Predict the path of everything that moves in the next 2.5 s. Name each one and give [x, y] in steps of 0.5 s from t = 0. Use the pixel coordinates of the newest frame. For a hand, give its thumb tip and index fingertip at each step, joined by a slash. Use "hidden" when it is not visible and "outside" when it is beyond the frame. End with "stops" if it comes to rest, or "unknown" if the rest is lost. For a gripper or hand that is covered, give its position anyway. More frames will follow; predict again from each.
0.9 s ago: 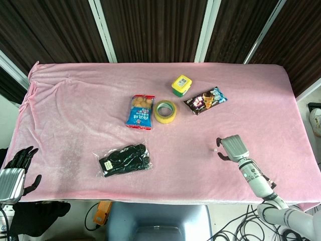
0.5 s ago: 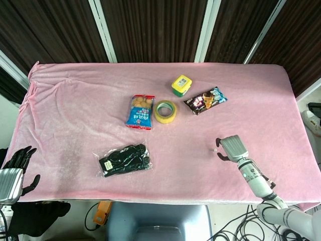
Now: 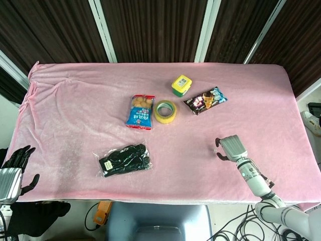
small white die: [215, 150] [215, 150] [215, 149] [209, 147] [185, 146] [178, 150]
right robot hand: [218, 153]/[217, 146] [215, 153]/[216, 148] [214, 151]/[215, 147] [207, 150]/[209, 146] [193, 147]/[192, 130] [216, 148]/[217, 130]

